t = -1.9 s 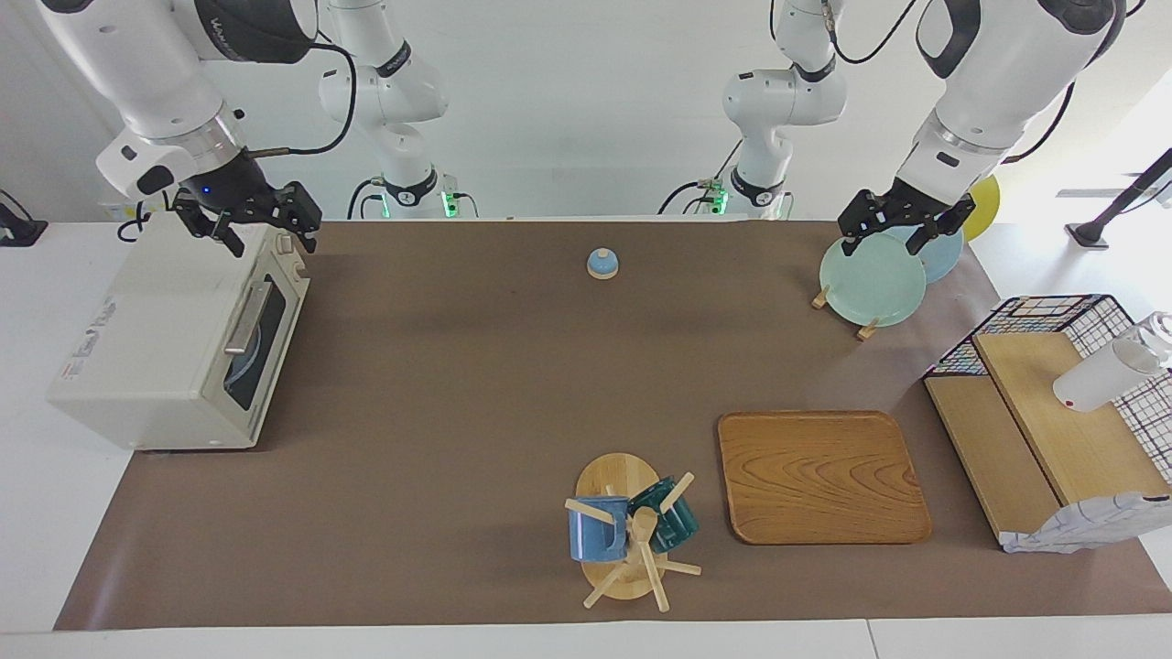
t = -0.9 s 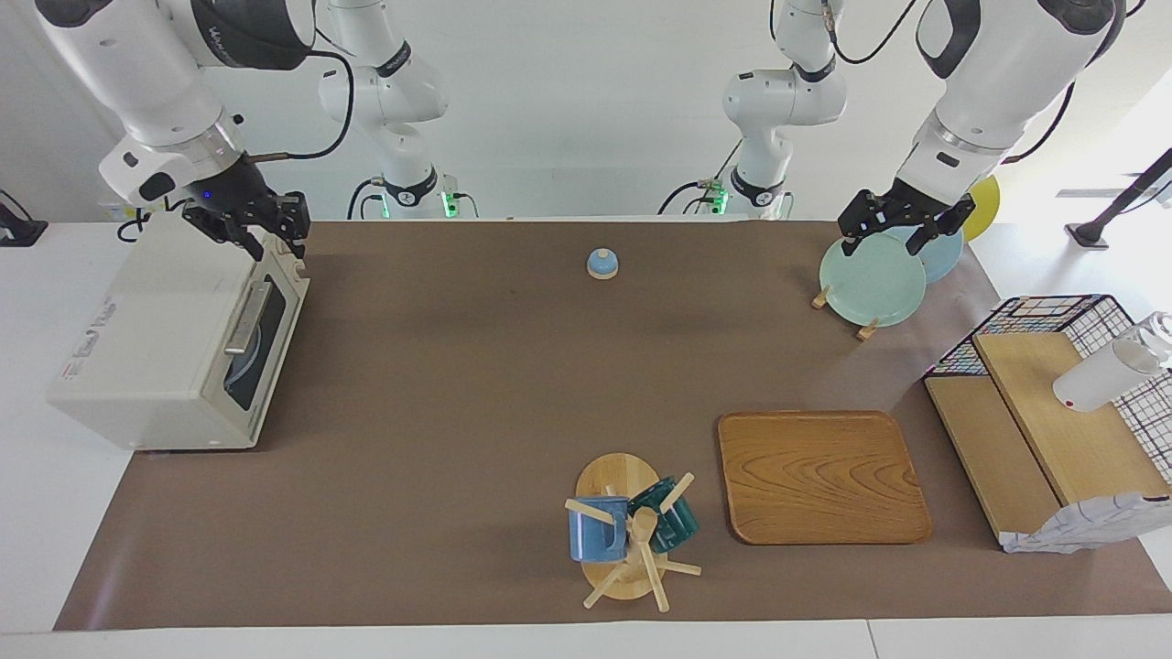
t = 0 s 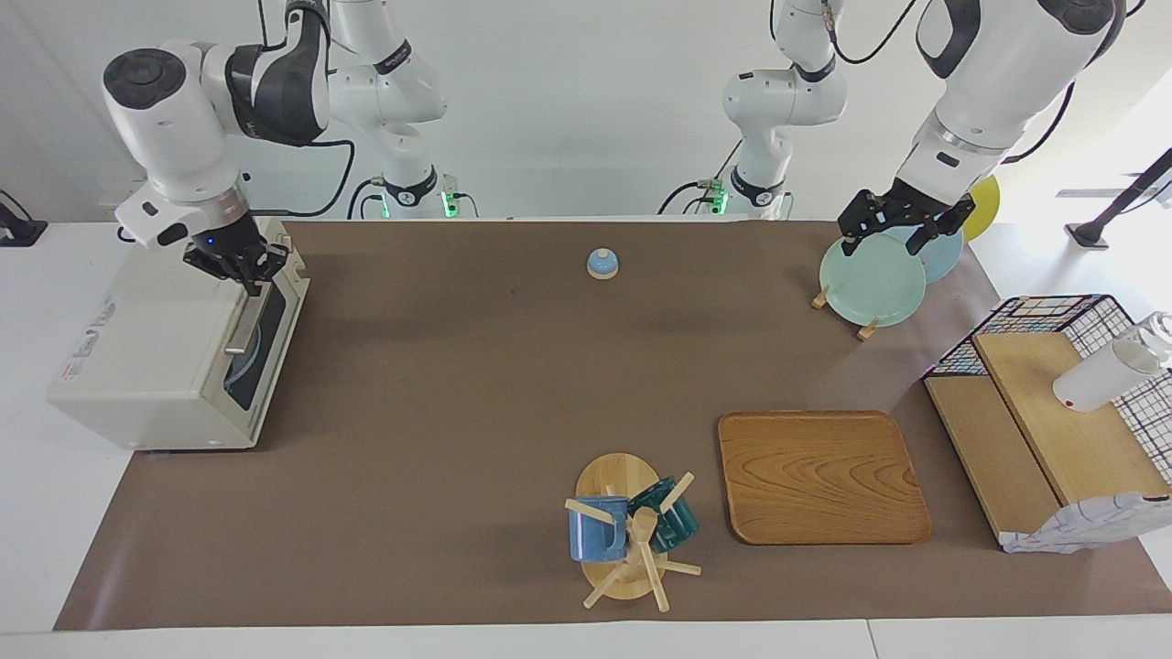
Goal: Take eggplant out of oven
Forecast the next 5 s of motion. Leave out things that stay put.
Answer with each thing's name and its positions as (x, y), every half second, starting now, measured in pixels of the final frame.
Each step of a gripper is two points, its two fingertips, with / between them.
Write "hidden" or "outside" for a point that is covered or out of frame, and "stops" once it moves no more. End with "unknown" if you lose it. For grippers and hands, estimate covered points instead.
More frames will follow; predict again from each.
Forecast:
oven door with glass window: (262, 348) (262, 348) (263, 348) (281, 351) (299, 357) (313, 365) stops
light blue plate: (238, 348) (238, 348) (238, 348) (238, 348) (242, 349) (251, 352) (258, 353) stops
dark purple eggplant: hidden hidden hidden hidden (241, 342) (259, 343) (274, 344) stops
robot's right gripper: (241, 301)/(242, 301) (248, 309)/(249, 310) (257, 313)/(257, 313) (305, 326)/(306, 326) (345, 361)/(345, 361) (362, 378)/(363, 378) (385, 385)/(386, 385) (343, 356)/(368, 357) (313, 344)/(337, 346) stops

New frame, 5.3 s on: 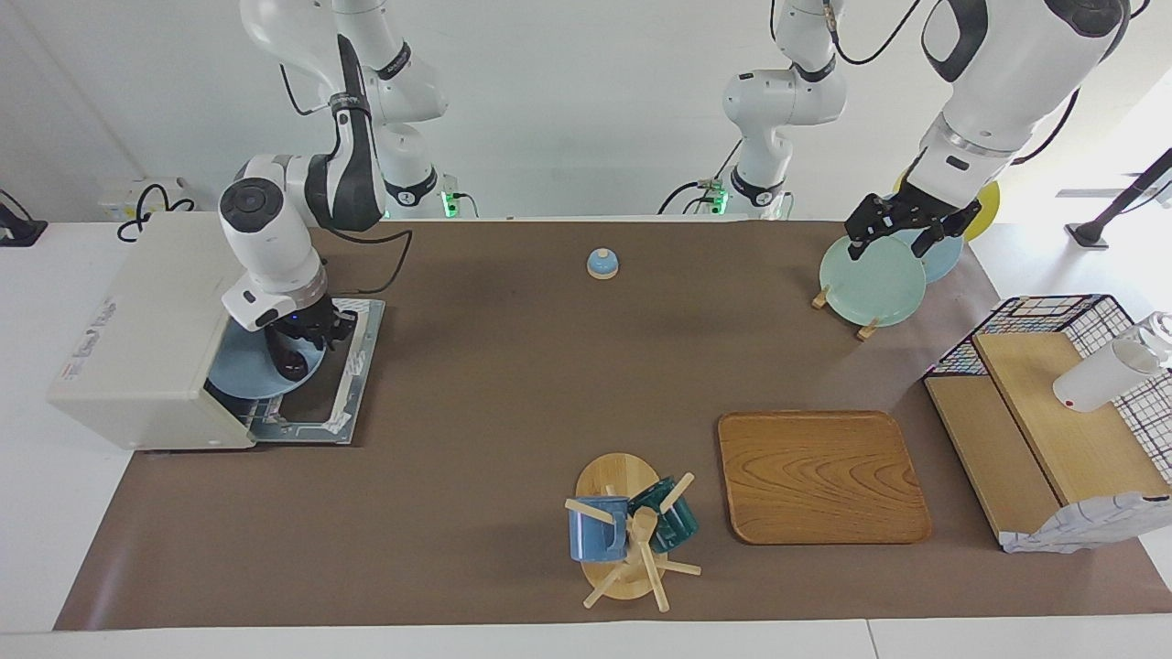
oven door with glass window: (319, 370) (319, 370) (319, 370) (319, 370) (319, 370) (319, 370) (319, 370) (319, 370) (319, 370) (315, 367) (285, 351)
light blue plate: (266, 353) (328, 344) (475, 330) (552, 340) (595, 353) stops
dark purple eggplant: (282, 344) (332, 340) (473, 325) (547, 336) (573, 348) stops
robot's left gripper: (857, 255)/(916, 251) (856, 255)/(916, 251) (856, 255)/(916, 252) (858, 255)/(917, 252) (858, 257)/(917, 253) (851, 256)/(910, 254) (745, 279)/(801, 279) (609, 324)/(660, 327) (560, 337)/(608, 343) (549, 348)/(596, 353) (558, 354)/(598, 358)
robot's right gripper: (314, 345)/(316, 345) (375, 338)/(377, 338) (526, 323)/(527, 323) (625, 339)/(626, 339) (644, 349)/(649, 349) (567, 349)/(584, 350) (455, 361)/(456, 361) (395, 373)/(396, 373) (381, 372)/(381, 372) (368, 371)/(369, 371) (292, 327)/(292, 327)

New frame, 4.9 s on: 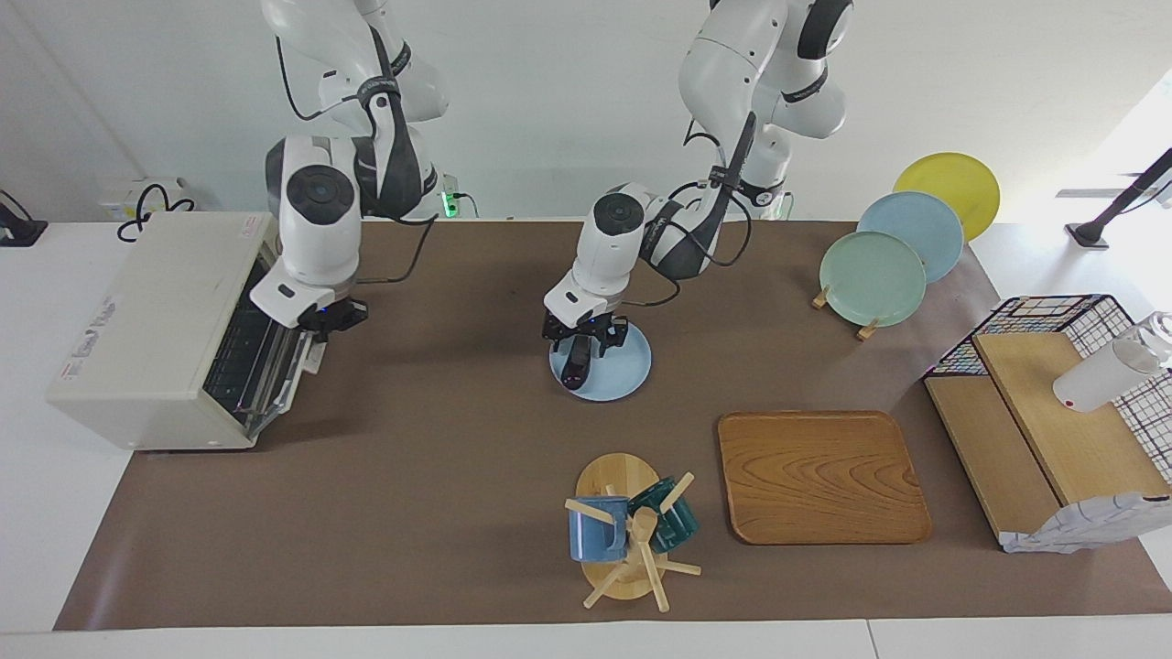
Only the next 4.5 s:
oven door with glass window: (287, 351) (272, 349) (262, 348) stops
dark purple eggplant: (577, 351) (587, 357) (607, 363) (704, 392) (831, 458) (833, 470) (812, 472) (797, 472) (805, 472) (808, 472)
robot's left gripper: (555, 353)/(598, 357) (568, 359)/(591, 362) (594, 366)/(614, 367) (717, 395)/(738, 393) (819, 457)/(839, 456) (818, 472)/(839, 471) (817, 457)/(869, 457) (858, 345)/(914, 343) (856, 252)/(914, 247) (837, 252)/(895, 247)
robot's right gripper: (319, 337)/(319, 337) (263, 307)/(265, 307) (268, 277)/(279, 277) (260, 276)/(307, 273) (253, 277)/(317, 273) (247, 270)/(312, 267) (244, 269)/(309, 265) stops

